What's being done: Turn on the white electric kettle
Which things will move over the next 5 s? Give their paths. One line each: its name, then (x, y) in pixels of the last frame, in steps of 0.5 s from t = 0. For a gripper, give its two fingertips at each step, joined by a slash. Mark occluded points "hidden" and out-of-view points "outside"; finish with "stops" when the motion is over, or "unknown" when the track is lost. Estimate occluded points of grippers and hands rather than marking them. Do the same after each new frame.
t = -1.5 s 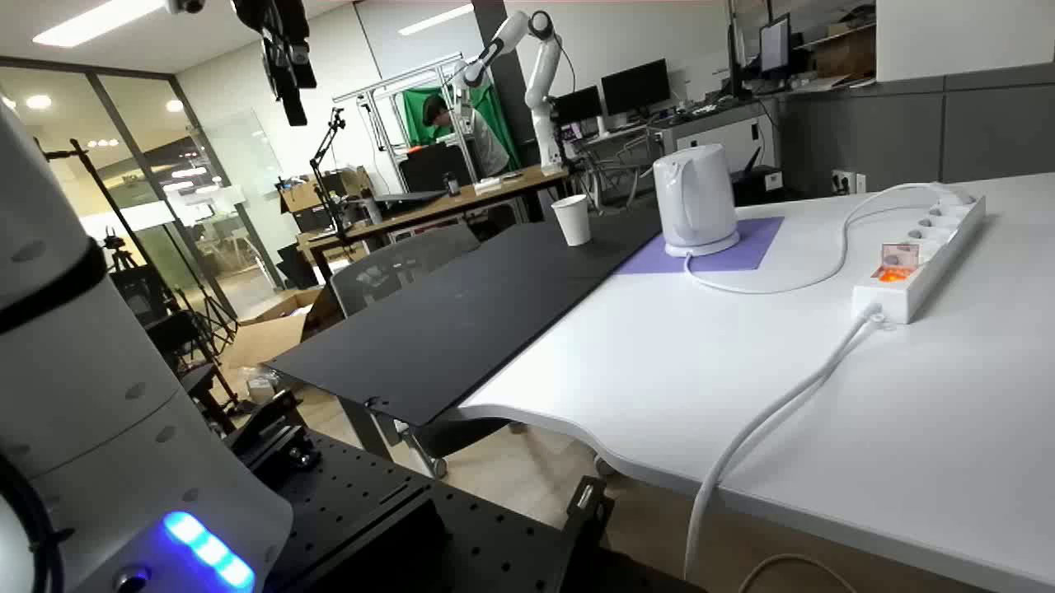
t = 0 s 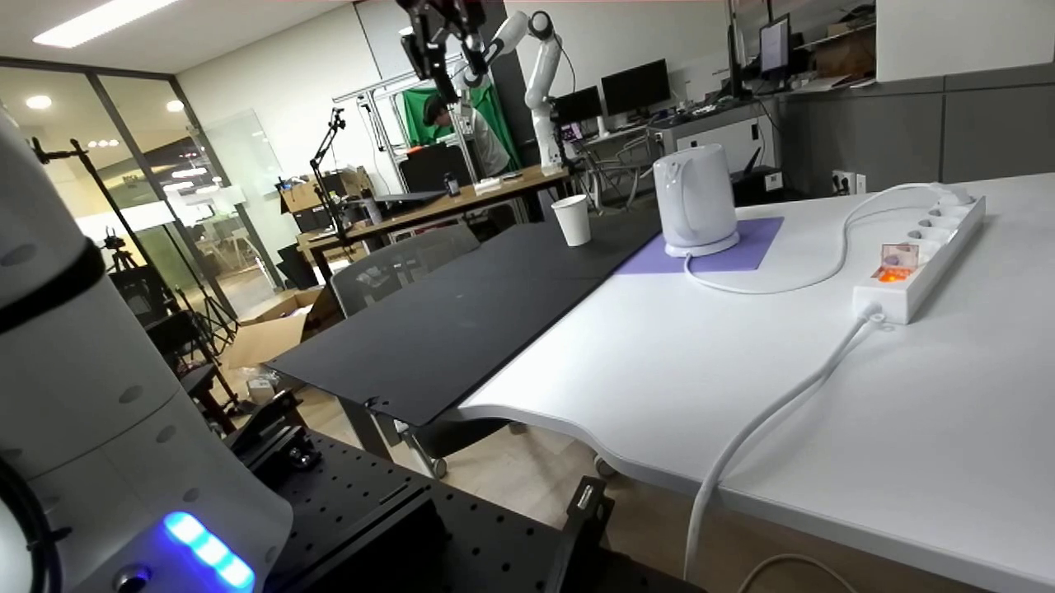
gripper: (484, 72)/(455, 100) (587, 70)/(574, 80) (622, 86)/(622, 86) (622, 84)/(622, 85) (628, 97)/(627, 97) (644, 141)/(643, 141) (653, 153)/(653, 154) (675, 142)/(675, 142) (672, 164)/(672, 165) stops

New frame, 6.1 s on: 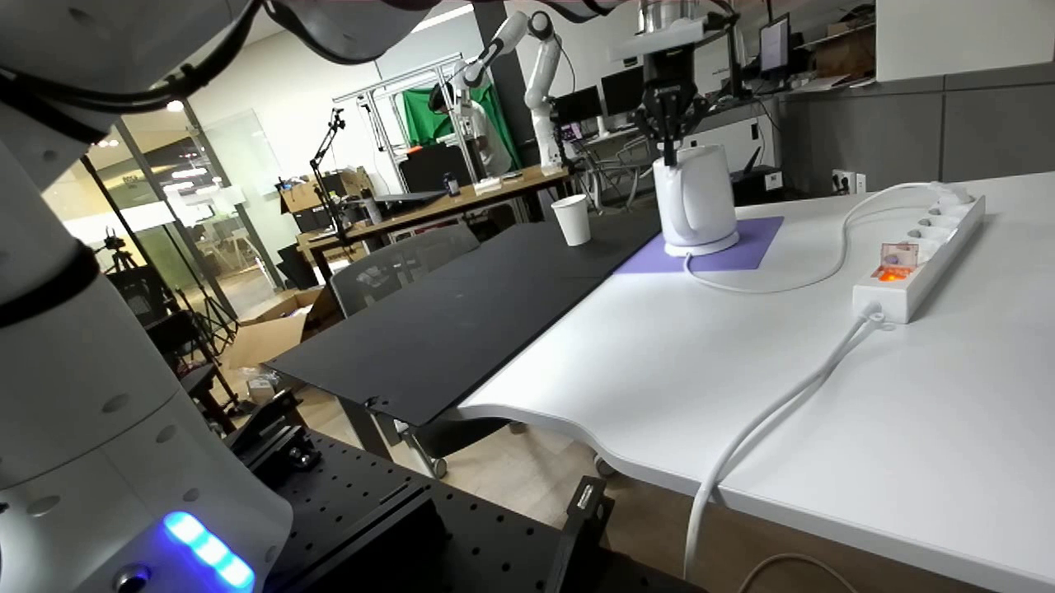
gripper: (671, 165)/(671, 166) (689, 141)/(688, 141) (675, 143)/(674, 143) (660, 165)/(660, 165) (664, 169)/(664, 170) (670, 171)/(670, 171) (674, 169)/(673, 169) (680, 158)/(679, 158) (679, 135)/(678, 135) (677, 105)/(677, 105) (688, 74)/(678, 80)

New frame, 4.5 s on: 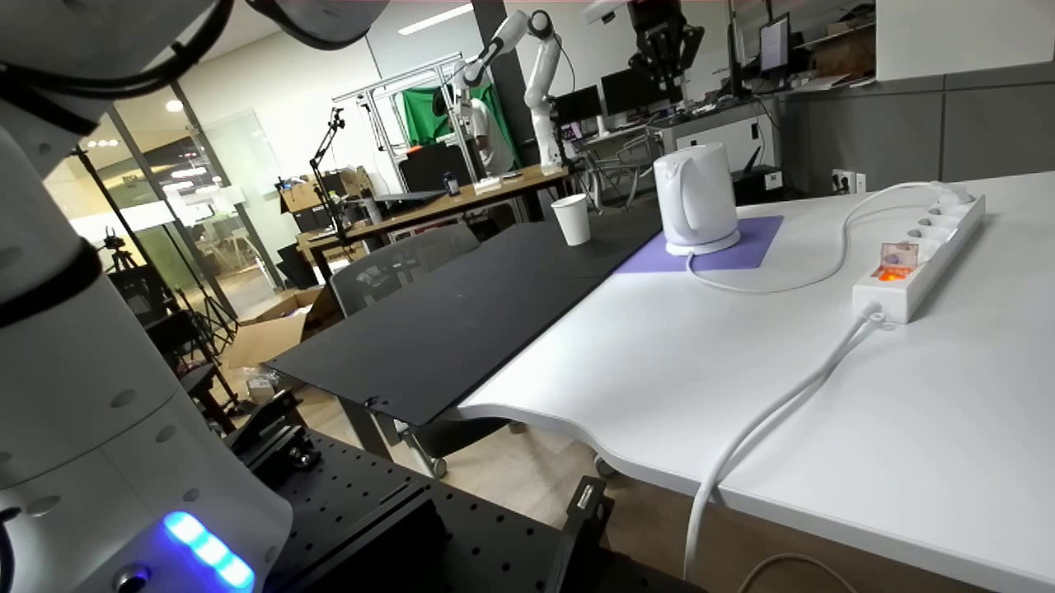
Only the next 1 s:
gripper: (678, 103)/(677, 103) (689, 73)/(677, 79) (694, 54)/(658, 75)

